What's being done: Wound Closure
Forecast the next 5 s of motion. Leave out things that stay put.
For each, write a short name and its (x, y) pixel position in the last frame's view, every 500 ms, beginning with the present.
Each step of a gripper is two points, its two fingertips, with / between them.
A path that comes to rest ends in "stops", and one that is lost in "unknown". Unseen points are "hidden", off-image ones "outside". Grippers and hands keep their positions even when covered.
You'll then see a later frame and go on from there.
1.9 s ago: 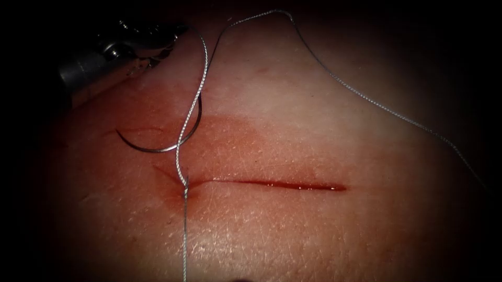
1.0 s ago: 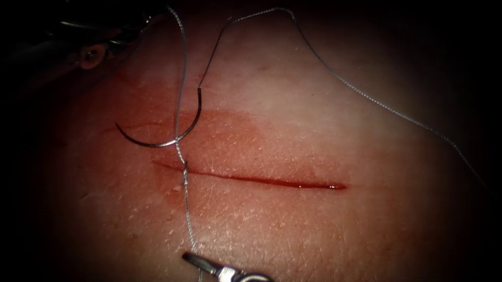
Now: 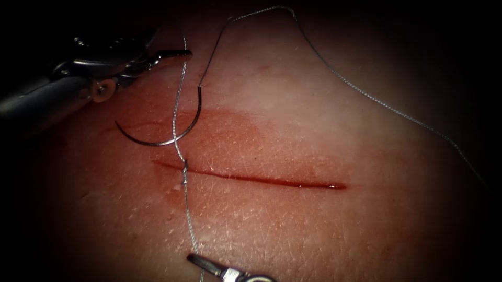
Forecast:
left gripper: (190, 52)/(191, 54) (192, 46)/(193, 50) (191, 44)/(192, 47) (182, 50)/(183, 54) (173, 57)/(174, 60) (166, 63)/(166, 66) (166, 67)/(167, 70) (168, 66)/(168, 70) (171, 66)/(172, 69) (176, 65)/(176, 68) (182, 64)/(183, 67)
right gripper: (187, 258)/(190, 255) (187, 260)/(189, 257) (187, 262)/(189, 259) (186, 265)/(189, 262) (186, 267)/(188, 264) (195, 265)/(198, 261) (239, 243)/(245, 235) (208, 258)/(234, 232) (188, 264)/(216, 235) (185, 263)/(206, 241) (189, 262)/(204, 247)

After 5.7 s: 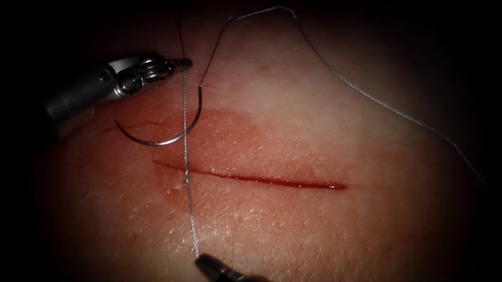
braided suture thread: (187, 146) (187, 147) (188, 147) (191, 140) (191, 136) (188, 136) (189, 137) (191, 137) (192, 137) (186, 139) (183, 140)
left gripper: (191, 63)/(191, 66) (197, 54)/(197, 57) (203, 51)/(203, 54) (208, 77)/(208, 80) (210, 88)/(210, 90) (207, 80)/(207, 83) (207, 76)/(207, 79) (218, 59)/(218, 62) (236, 31)/(236, 34) (226, 30)/(226, 33) (202, 58)/(202, 62)
right gripper: (196, 260)/(200, 255) (186, 270)/(197, 255) (180, 263)/(195, 242) (192, 188)/(200, 178) (212, 142)/(215, 138) (218, 144)/(224, 137) (183, 134)/(199, 121) (157, 110)/(175, 97) (164, 110)/(172, 103) (154, 124)/(179, 106) (151, 119)/(172, 104)

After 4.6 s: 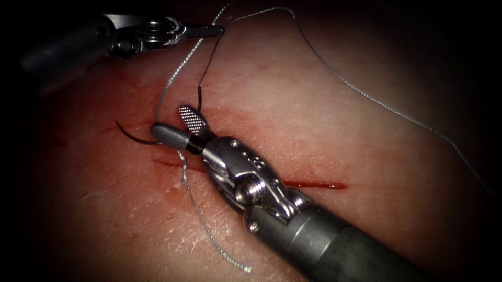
braided suture thread: (184, 139) (183, 140) (181, 141) (179, 142) (174, 142) (183, 140) (191, 137) (195, 138) (198, 139) (201, 138) (209, 133)
left gripper: (224, 30)/(224, 33) (196, 66)/(196, 69) (169, 101)/(169, 105) (147, 123)/(147, 127) (133, 125)/(133, 128) (158, 120)/(159, 123) (176, 122)/(177, 125) (189, 131)/(190, 134) (190, 128)/(191, 131) (196, 118)/(196, 121) (203, 118)/(203, 121)
right gripper: (152, 127)/(180, 107) (151, 118)/(170, 103) (150, 108)/(159, 100) (147, 103)/(151, 98) (143, 103)/(146, 99) (150, 102)/(153, 98) (158, 111)/(161, 106) (142, 119)/(144, 114) (142, 140)/(143, 136) (141, 159)/(142, 155) (164, 176)/(166, 175)

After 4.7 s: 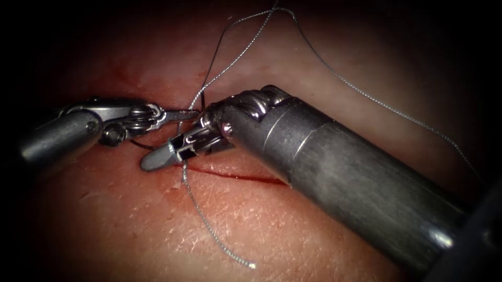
braided suture thread: (202, 137) (213, 130) (217, 131) (220, 135) (222, 138) (221, 137) (219, 135) (217, 133) (203, 140) (189, 147) (177, 154)
curved suture needle: (171, 133) (171, 133) (171, 133) (171, 133) (171, 133) (171, 133) (171, 133) (171, 133) (171, 133) (169, 130) (159, 119)
left gripper: (198, 114)/(198, 117) (206, 121)/(206, 125) (209, 121)/(209, 125) (216, 126)/(216, 129) (218, 130)/(218, 133) (216, 130)/(216, 133) (214, 127)/(214, 131) (211, 125)/(211, 128) (172, 169)/(171, 172) (137, 210)/(136, 214) (121, 237)/(120, 241)
right gripper: (141, 167)/(141, 163) (180, 182)/(183, 183) (201, 197)/(205, 198) (213, 205)/(217, 207) (213, 214)/(217, 216) (211, 214)/(215, 217) (208, 213)/(212, 215) (205, 211)/(209, 213) (202, 172)/(202, 171) (199, 135)/(196, 132) (197, 110)/(194, 105)

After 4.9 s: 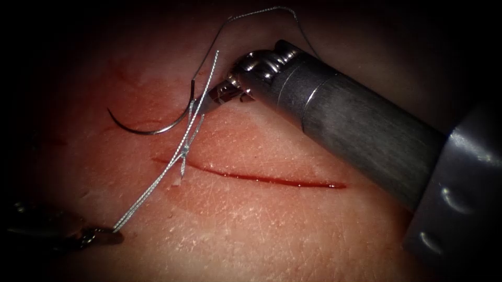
braided suture thread: (177, 154) (176, 155) (179, 159) (183, 139) (189, 112) (195, 104) (194, 105) (192, 107) (189, 108) (187, 110) (183, 111)
left gripper: (123, 237)/(122, 240) (112, 239)/(111, 243) (118, 247)/(117, 251) (125, 224)/(124, 228) (161, 151)/(161, 155) (193, 107)/(193, 111) (200, 83)/(200, 87) (193, 99)/(193, 103) (185, 117)/(185, 120) (172, 143)/(173, 146) (166, 143)/(167, 146)
right gripper: (196, 112)/(193, 107) (202, 103)/(199, 99) (208, 106)/(206, 101) (226, 104)/(230, 82) (239, 101)/(245, 81) (195, 107)/(203, 90) (141, 153)/(143, 147) (137, 161)/(139, 155) (135, 163)/(138, 158) (145, 144)/(148, 139) (158, 135)/(163, 132)

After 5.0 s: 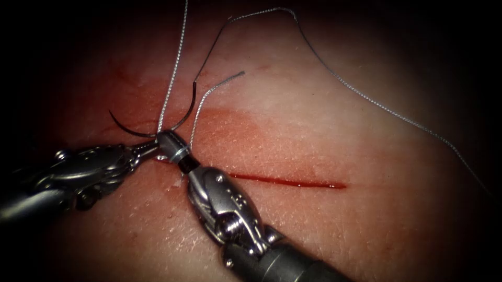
braided suture thread: (183, 111) (195, 117) (195, 112) (197, 112) (196, 115) (195, 118) (197, 118) (191, 114) (192, 114) (192, 110) (192, 110)
left gripper: (166, 143)/(167, 146) (193, 149)/(195, 152) (187, 149)/(188, 152) (190, 143)/(192, 146) (192, 144)/(194, 147) (194, 148)/(195, 152) (196, 151)/(197, 155) (195, 148)/(196, 151) stops
right gripper: (158, 135)/(163, 132) (183, 128)/(188, 126) (186, 128)/(191, 126) (188, 121)/(207, 118) (180, 117)/(213, 113) (182, 116)/(208, 114) (185, 117)/(212, 119) (183, 112)/(204, 116) (189, 112)/(207, 118) (199, 105)/(209, 107) (206, 113)/(211, 113)

